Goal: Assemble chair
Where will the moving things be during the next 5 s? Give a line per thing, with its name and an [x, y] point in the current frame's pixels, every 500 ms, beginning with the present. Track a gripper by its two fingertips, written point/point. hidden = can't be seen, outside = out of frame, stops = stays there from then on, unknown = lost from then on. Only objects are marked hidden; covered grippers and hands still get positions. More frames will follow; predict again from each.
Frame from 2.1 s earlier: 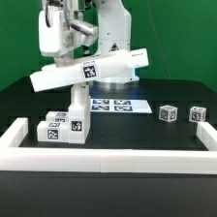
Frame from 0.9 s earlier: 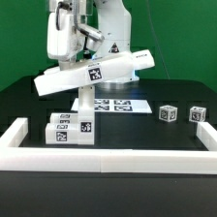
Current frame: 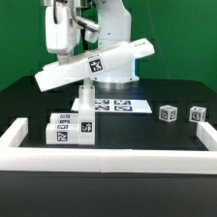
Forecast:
white chair backrest: [97, 64] [95, 58] [98, 61] [107, 71] [112, 78] [111, 74] [110, 68] [109, 62] [102, 61] [99, 66] [103, 71]
gripper: [67, 70]/[66, 73] [64, 66]/[63, 69] [63, 66]/[62, 68] [76, 76]/[75, 78] [77, 78]/[77, 81] [75, 76]/[75, 79] [74, 78]/[74, 80] [79, 62]/[79, 64] [66, 62]/[66, 64] [64, 66]/[64, 69] [69, 70]/[69, 73]

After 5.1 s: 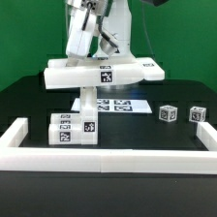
white chair backrest: [104, 72] [106, 73] [106, 73] [105, 73] [105, 74] [108, 74] [107, 71] [103, 71] [106, 73] [108, 75] [106, 78]

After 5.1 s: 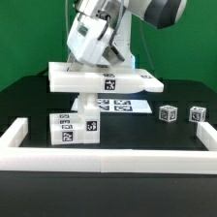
white chair backrest: [105, 78] [116, 98] [119, 102] [119, 102] [119, 102] [119, 102] [119, 102] [118, 102] [116, 102] stops
white chair seat with legs: [79, 117] [89, 114] [92, 113] [92, 113] [92, 114] [92, 115] [92, 115] [90, 114] [87, 113] stops
gripper: [68, 74]/[70, 77] [66, 72]/[70, 79] [66, 72]/[70, 79] [75, 67]/[80, 75] [80, 66]/[87, 74] [86, 68]/[94, 76] [83, 71]/[91, 81] [83, 67]/[91, 75] [80, 67]/[86, 76] [87, 65]/[94, 74] [91, 62]/[100, 70]

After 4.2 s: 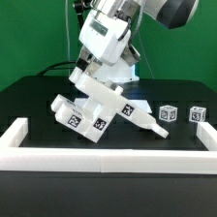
gripper: [80, 67]/[87, 76] [91, 64]/[100, 72] [91, 62]/[100, 70] [86, 59]/[96, 65] [83, 62]/[92, 69] [81, 64]/[90, 71] [73, 64]/[81, 71] [75, 61]/[84, 68] [72, 66]/[80, 73] [73, 60]/[81, 67] [82, 63]/[92, 70]

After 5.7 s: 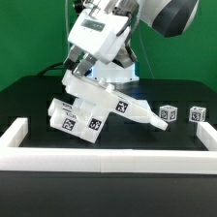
white chair backrest: [112, 100] [105, 97] [99, 95] stops
white chair seat with legs: [81, 114] [77, 115] [74, 117] stops
gripper: [69, 68]/[78, 75] [61, 70]/[68, 78] [48, 76]/[55, 85] [50, 63]/[55, 70] [69, 46]/[77, 50] [73, 44]/[85, 51] [88, 41]/[111, 52] [92, 41]/[118, 52] [114, 42]/[146, 51] [116, 43]/[149, 51] [117, 37]/[148, 43]

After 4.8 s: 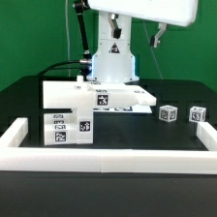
gripper: [119, 39]/[151, 45] [125, 38]/[157, 43] [136, 40]/[168, 45] [147, 48]/[180, 50] [154, 50]/[188, 49] [167, 56]/[200, 55] [173, 60]/[205, 59] [177, 69]/[208, 68] [177, 75]/[208, 77] [180, 79]/[210, 81] [184, 84]/[214, 87]

